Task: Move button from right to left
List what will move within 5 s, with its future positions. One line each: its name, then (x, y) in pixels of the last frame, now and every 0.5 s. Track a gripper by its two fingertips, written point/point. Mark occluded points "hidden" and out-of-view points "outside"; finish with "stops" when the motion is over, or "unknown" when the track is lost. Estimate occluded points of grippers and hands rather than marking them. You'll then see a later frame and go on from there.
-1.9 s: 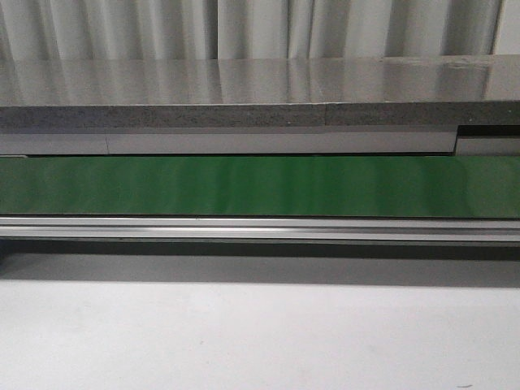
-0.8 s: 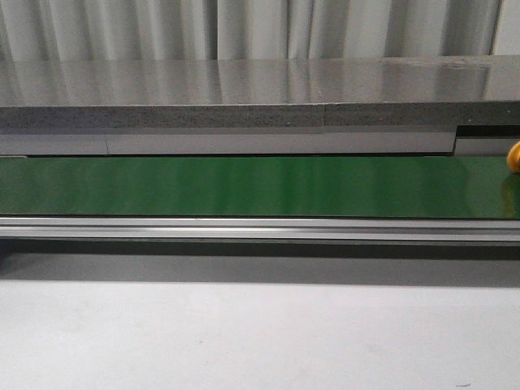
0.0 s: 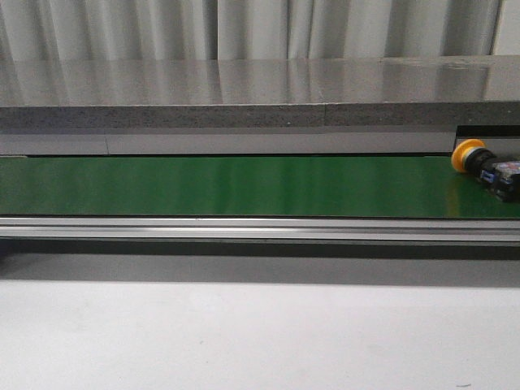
black push button with yellow cap: (492, 170) (460, 170) (425, 170) (390, 170) (355, 170) (320, 170) (286, 170) (252, 170) (218, 170) (184, 170) (152, 170)
black gripper: outside outside outside outside outside outside outside outside (14, 104)/(67, 85) (60, 133)/(150, 119) (84, 165)/(169, 155)

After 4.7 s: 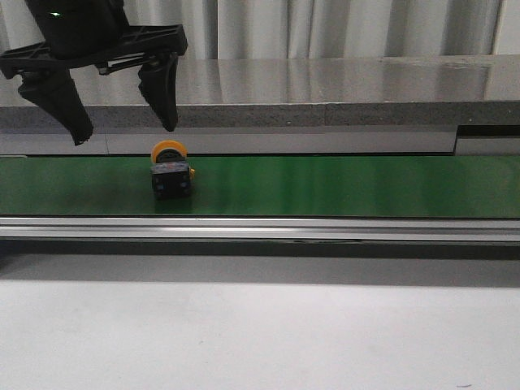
black push button with yellow cap: (171, 170) (139, 170) (126, 169) (72, 116) hidden hidden hidden hidden hidden hidden hidden
black gripper: (81, 143)/(171, 130) (86, 180)/(167, 172) (97, 194)/(156, 188) (49, 138)/(100, 134) outside outside outside outside outside outside outside

